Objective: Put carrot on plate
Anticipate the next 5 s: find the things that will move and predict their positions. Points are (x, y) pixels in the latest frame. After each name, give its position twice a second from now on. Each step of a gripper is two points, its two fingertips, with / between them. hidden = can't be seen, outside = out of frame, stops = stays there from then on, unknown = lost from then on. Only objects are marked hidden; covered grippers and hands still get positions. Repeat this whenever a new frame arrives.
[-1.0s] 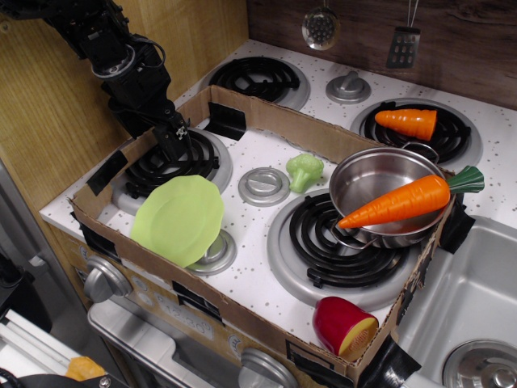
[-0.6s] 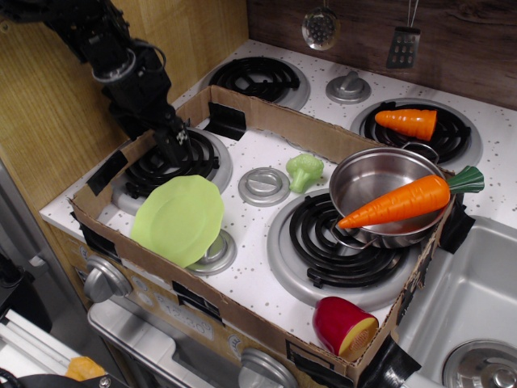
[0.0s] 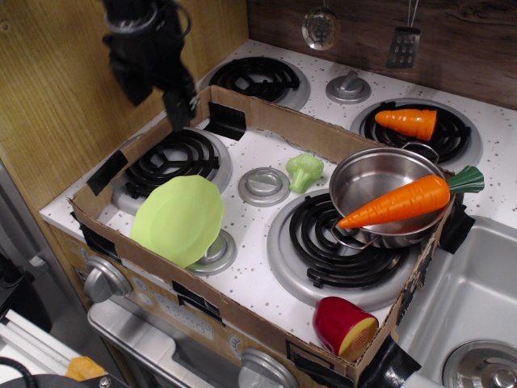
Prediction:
whole orange toy carrot with green top: (410, 199) (410, 199) (410, 199) (410, 199) (410, 199) (410, 199) (410, 190) (402, 167) (373, 130) (264, 113) (215, 151)
black robot gripper: (179, 129)/(136, 103) (234, 137)/(187, 119) (311, 150)/(261, 127) (378, 155)/(327, 124) (421, 183)/(367, 151) (427, 211)/(373, 181) (414, 224)/(372, 196) (397, 195)/(366, 177) (382, 160)/(344, 147) (284, 142)/(243, 137) (244, 172)/(203, 183)

